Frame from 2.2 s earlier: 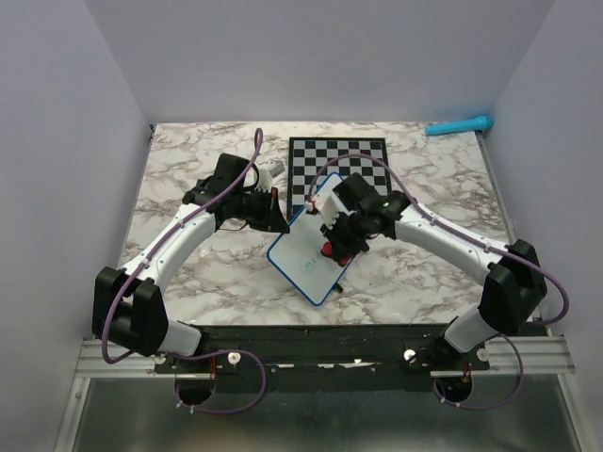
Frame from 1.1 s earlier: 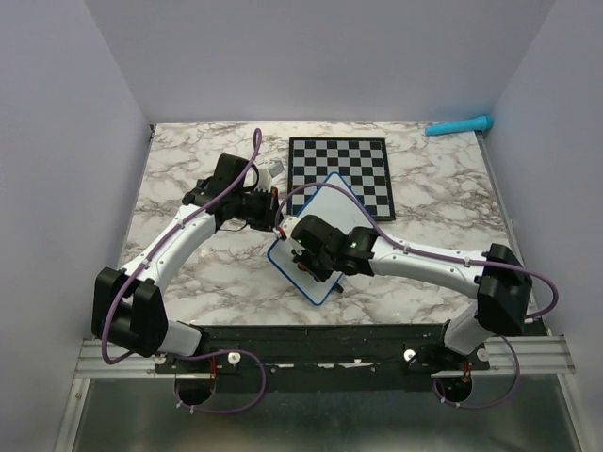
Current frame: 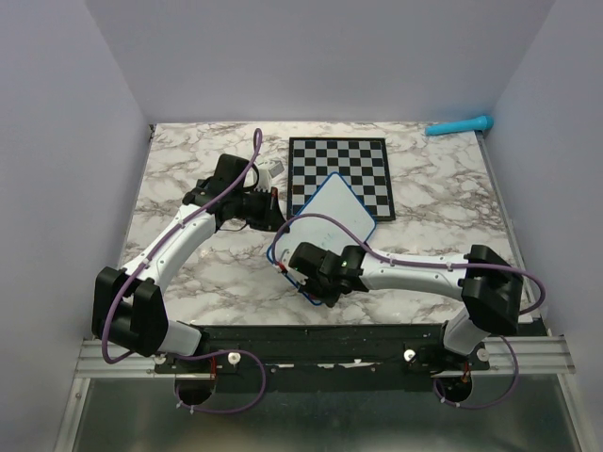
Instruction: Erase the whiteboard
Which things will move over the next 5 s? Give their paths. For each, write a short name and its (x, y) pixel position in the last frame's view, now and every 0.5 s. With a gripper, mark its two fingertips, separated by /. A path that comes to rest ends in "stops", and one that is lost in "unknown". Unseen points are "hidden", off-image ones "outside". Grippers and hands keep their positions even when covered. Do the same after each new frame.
red bone-shaped eraser: hidden (305, 274) (317, 281) (326, 282) (325, 273) (327, 258) (326, 247) (328, 252) (332, 258) (326, 244) (339, 248)
robot's right gripper: (324, 295)/(324, 295) (309, 270)/(309, 270) (329, 284)/(329, 284) (316, 256)/(316, 256) (334, 274)/(334, 274) (320, 232)/(320, 232) (342, 263)/(342, 263) (321, 243)/(321, 243) (334, 259)/(334, 259) (335, 249)/(335, 249) (331, 233)/(331, 233)

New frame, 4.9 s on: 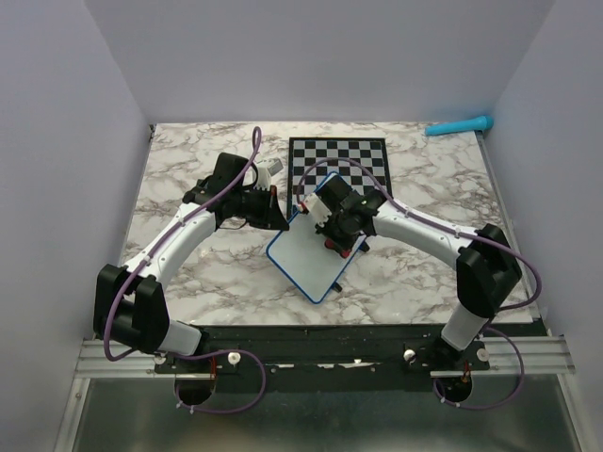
red bone-shaped eraser: (337, 248) (344, 250) (335, 221) (358, 255) (360, 247) (363, 240) (363, 226) (348, 196) (347, 207) (355, 212) (352, 212)
robot's left gripper: (290, 227)/(290, 227) (289, 228)/(289, 228) (289, 228)/(289, 228) (289, 228)/(289, 228) (289, 228)/(289, 228) (290, 228)/(290, 228) (289, 228)/(289, 228) (290, 228)/(290, 228) (290, 228)/(290, 228) (288, 227)/(293, 229) (256, 185)/(272, 187)
robot's right gripper: (338, 246)/(338, 246) (345, 250)/(345, 250) (336, 222)/(336, 222) (358, 255)/(358, 255) (344, 216)/(344, 216) (360, 231)/(360, 231) (362, 227)/(362, 227) (353, 204)/(353, 204) (351, 222)/(351, 222) (354, 212)/(354, 212) (357, 210)/(357, 210)

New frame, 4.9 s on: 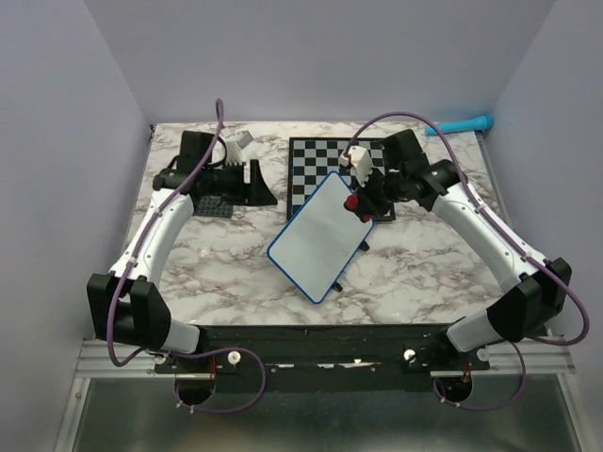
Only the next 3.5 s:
red bone-shaped eraser: (357, 208) (328, 228) (354, 235) (383, 245) (400, 250) stops
robot's left gripper: (262, 200)/(278, 202) (284, 204)/(299, 209) (282, 205)/(297, 212) (276, 197)/(292, 205) (276, 197)/(292, 205) (245, 189)/(268, 197) (196, 219)/(225, 226) unknown
robot's right gripper: (358, 210)/(358, 210) (330, 228)/(330, 228) (389, 253)/(389, 253) (397, 252)/(406, 244) (395, 248)/(411, 235) (396, 211)/(421, 191) (419, 225)/(450, 215) unknown

